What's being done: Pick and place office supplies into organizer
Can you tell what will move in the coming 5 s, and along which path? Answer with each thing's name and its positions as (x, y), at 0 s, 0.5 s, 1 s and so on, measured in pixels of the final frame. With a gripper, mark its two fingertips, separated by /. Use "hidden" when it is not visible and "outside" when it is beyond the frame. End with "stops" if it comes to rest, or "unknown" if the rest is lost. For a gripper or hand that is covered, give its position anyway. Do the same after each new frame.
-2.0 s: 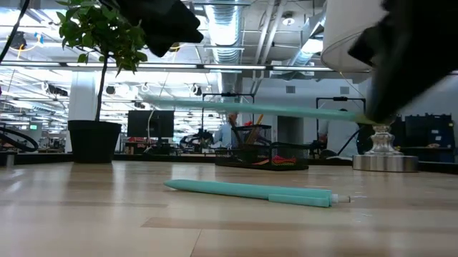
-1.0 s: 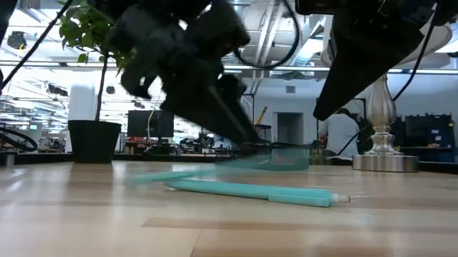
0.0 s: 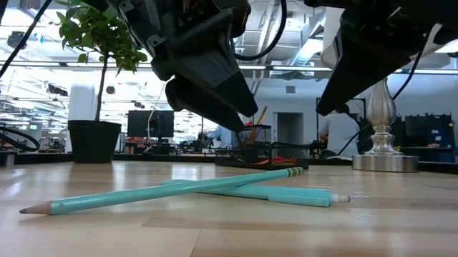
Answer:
teal wooden pencil: (162, 191) (158, 190) (155, 189) (151, 174) (212, 64) (270, 30) (283, 79) (278, 87) (274, 100) (272, 117) (267, 129)
small potted tree: (106, 80) (106, 80) (106, 80) (106, 80) (106, 80) (106, 80) (113, 81) (116, 81) stops
robot's left gripper: (242, 131)/(253, 115) (269, 158)/(289, 144) (275, 185)/(298, 180) (262, 186)/(264, 186) (290, 44)/(291, 44) (307, 4)/(307, 4) (311, 27)/(310, 27) (293, 37)/(293, 37) (295, 45)/(295, 45) (298, 69)/(298, 69) (299, 83)/(300, 81)
robot's right gripper: (318, 113)/(318, 113) (335, 119)/(335, 119) (342, 120)/(342, 120) (346, 121)/(346, 121) (360, 118)/(360, 118) outside outside outside outside outside outside

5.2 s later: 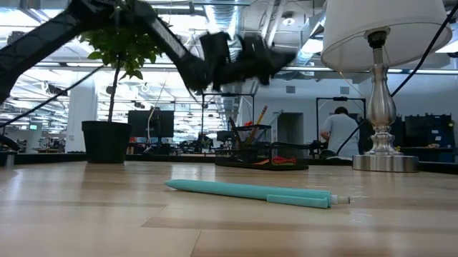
teal click pen: (257, 193) (257, 193) (257, 193) (257, 193) (257, 193) (257, 193) (257, 193) (257, 193) (257, 193) (257, 193) (245, 190)
robot's left gripper: (298, 59)/(299, 55) outside outside (360, 84)/(360, 71) (363, 148)/(370, 145) (349, 181)/(358, 183) (346, 98)/(353, 91) (351, 176)/(355, 181) (353, 189)/(359, 195) (334, 214)/(338, 224) (323, 223)/(323, 225)

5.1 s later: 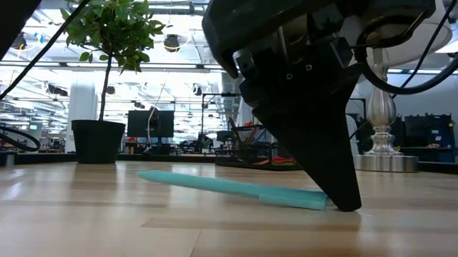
teal click pen: (243, 190) (282, 115) (278, 110) (274, 105) (264, 118) (256, 131) (255, 135) stops
robot's left gripper: (323, 222)/(323, 222) (352, 92)/(352, 92) outside (299, 58)/(299, 58) (283, 92)/(283, 92) (267, 113)/(268, 114) (262, 89)/(266, 93) outside outside outside outside
robot's right gripper: outside outside outside outside outside outside outside (422, 100)/(422, 100) (252, 57)/(252, 64) (231, 88)/(235, 95) (239, 102)/(243, 107)

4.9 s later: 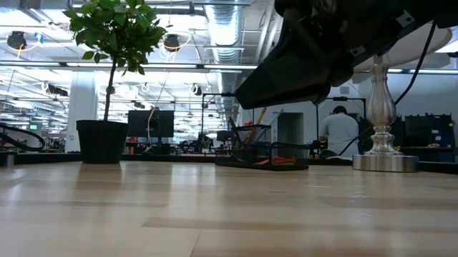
green-handled scissors: hidden hidden hidden (146, 39) (207, 37) (229, 69) (229, 113) (235, 97) (234, 100) (237, 103) (243, 109)
robot's left gripper: outside outside outside outside (192, 41)/(192, 42) (215, 33)/(215, 33) (223, 85)/(222, 86) (226, 68)/(225, 68) (232, 75)/(231, 75) (235, 80)/(234, 80) (243, 87)/(242, 87)
robot's right gripper: (237, 98)/(241, 104) (250, 101)/(251, 108) (256, 98)/(256, 106) (268, 95)/(266, 106) (326, 83)/(318, 102) (359, 53)/(349, 78) (408, 67)/(389, 91) (441, 71)/(413, 95) (440, 81)/(415, 103) stops

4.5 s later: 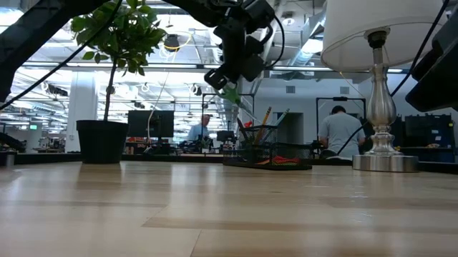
green-handled scissors: (237, 103) (243, 109) (249, 116) (253, 135) (255, 141) stops
robot's left gripper: (235, 80)/(235, 81) (243, 89)/(242, 89) (254, 103)/(250, 106) (265, 89)/(257, 98) (260, 13)/(258, 27) outside outside outside outside outside outside
robot's right gripper: (440, 81)/(415, 103) (440, 82)/(415, 103) (440, 100)/(416, 117) (439, 100)/(416, 117) outside outside outside outside outside outside outside

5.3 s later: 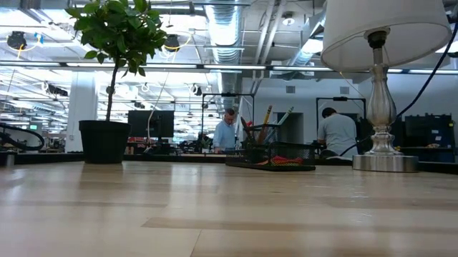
robot's left gripper: outside outside (56, 30)/(37, 6) (67, 61)/(54, 42) (80, 67)/(74, 49) (86, 68)/(83, 57) (76, 86)/(76, 68) (78, 29)/(69, 14) outside outside outside

